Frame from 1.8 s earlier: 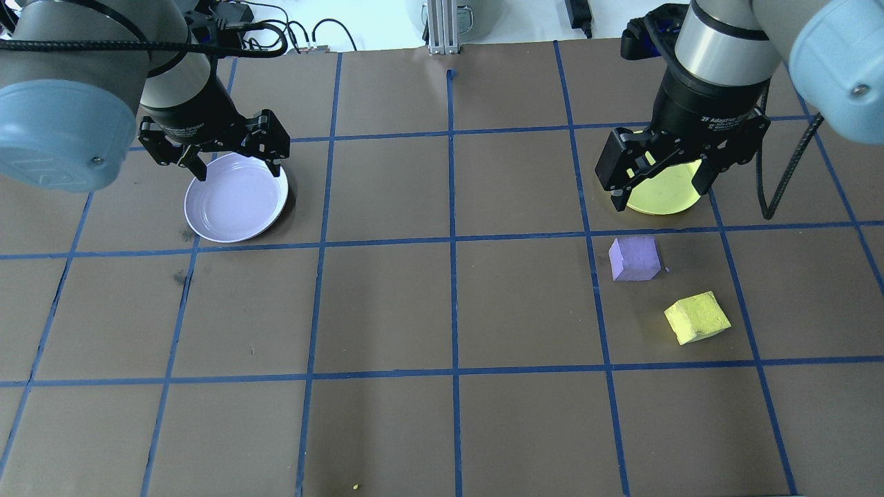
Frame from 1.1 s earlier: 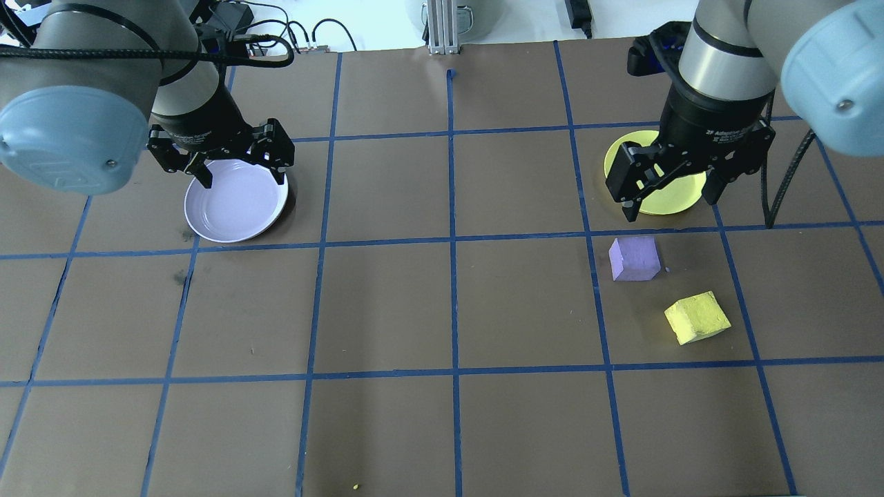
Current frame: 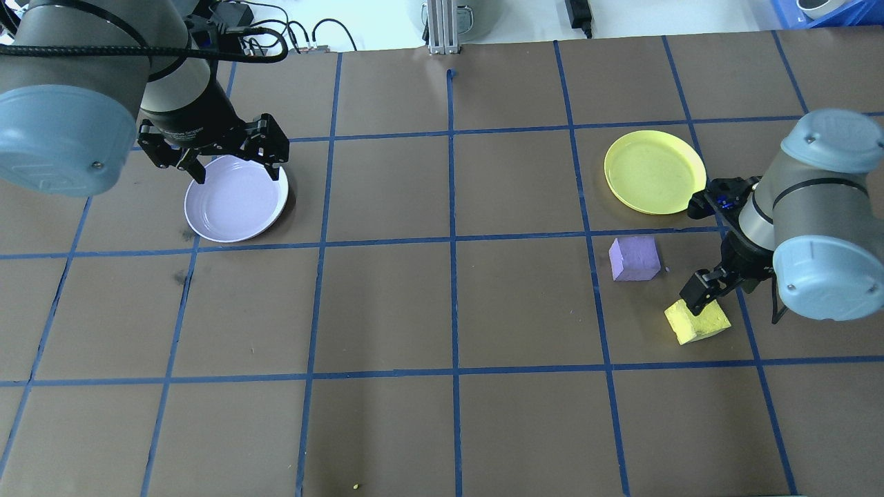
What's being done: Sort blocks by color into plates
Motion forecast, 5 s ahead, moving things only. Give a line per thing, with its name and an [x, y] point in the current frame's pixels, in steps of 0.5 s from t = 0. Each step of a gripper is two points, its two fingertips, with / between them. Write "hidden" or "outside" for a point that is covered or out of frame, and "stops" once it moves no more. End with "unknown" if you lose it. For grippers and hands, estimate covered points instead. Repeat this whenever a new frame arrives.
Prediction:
yellow block: [698, 318] [698, 317] [710, 283] [689, 187] [673, 178] [660, 170] [660, 170] hidden hidden [660, 170] hidden
right gripper: [693, 312]/[750, 287] [681, 330]/[725, 309] [693, 288]/[732, 269] [674, 192]/[710, 171] [660, 178]/[701, 158] [645, 175]/[692, 159] [625, 228]/[682, 221] [617, 269]/[672, 264] [617, 264]/[670, 259] [620, 257]/[671, 251] [610, 269]/[652, 260]

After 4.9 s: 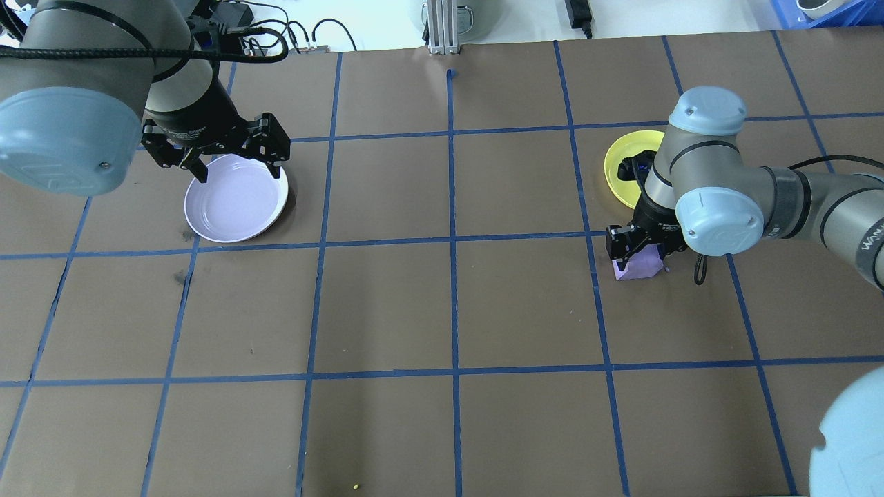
purple block: [638, 258] [535, 264] [436, 270] [397, 282] [370, 282] stops
left gripper: [202, 181]/[276, 177] [202, 182]/[277, 177] [202, 182]/[277, 178] [190, 183]/[263, 177] [190, 186]/[263, 178] [233, 198]/[301, 194] [285, 230]/[337, 254] [303, 246]/[351, 267] [321, 253]/[368, 271] [343, 264]/[388, 278] [353, 273]/[393, 286]
right gripper: [620, 268]/[663, 260] [516, 275]/[558, 265] [417, 282]/[457, 270] [379, 281]/[427, 270] [433, 247]/[494, 237] [548, 216]/[623, 209] [644, 213]/[736, 212] [640, 202]/[731, 201] [639, 202]/[730, 200] [641, 207]/[730, 201] [642, 212]/[731, 203]

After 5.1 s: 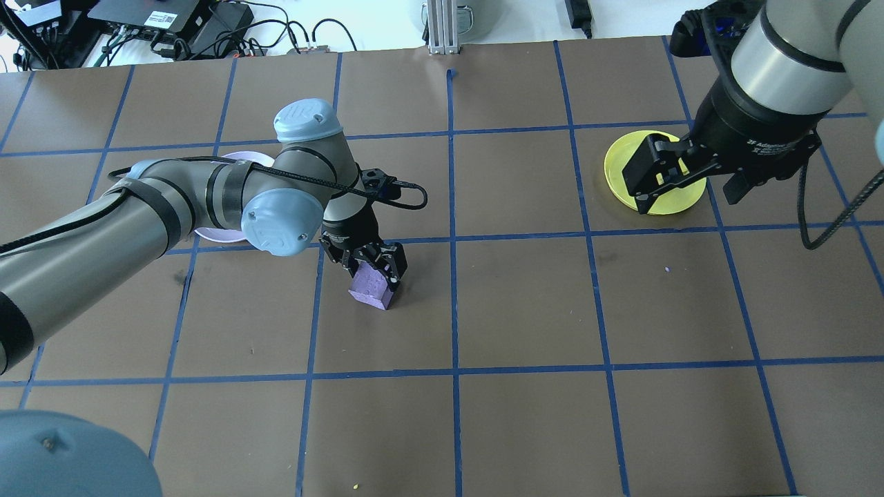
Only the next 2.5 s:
purple block: [373, 284] [343, 263] [268, 204] [230, 178] stops
left gripper: [354, 273]/[394, 287] [323, 249]/[360, 264] [244, 190]/[282, 202] [205, 167]/[243, 174] [208, 169]/[246, 170] [196, 162]/[246, 157]

